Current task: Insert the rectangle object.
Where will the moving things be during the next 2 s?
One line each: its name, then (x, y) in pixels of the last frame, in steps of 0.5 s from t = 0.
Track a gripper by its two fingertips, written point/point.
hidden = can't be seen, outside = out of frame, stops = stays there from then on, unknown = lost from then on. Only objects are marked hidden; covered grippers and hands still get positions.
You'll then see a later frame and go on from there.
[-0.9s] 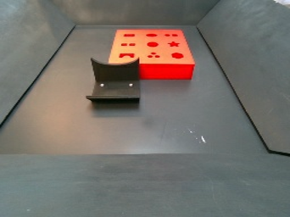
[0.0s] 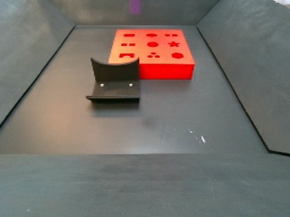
purple rectangular block: (135, 4) (129, 9) (125, 19) (128, 19) (130, 19)
robot gripper: outside (121, 0)/(135, 1) (117, 11)/(131, 12) (120, 12)/(135, 12) (122, 12)/(136, 12)

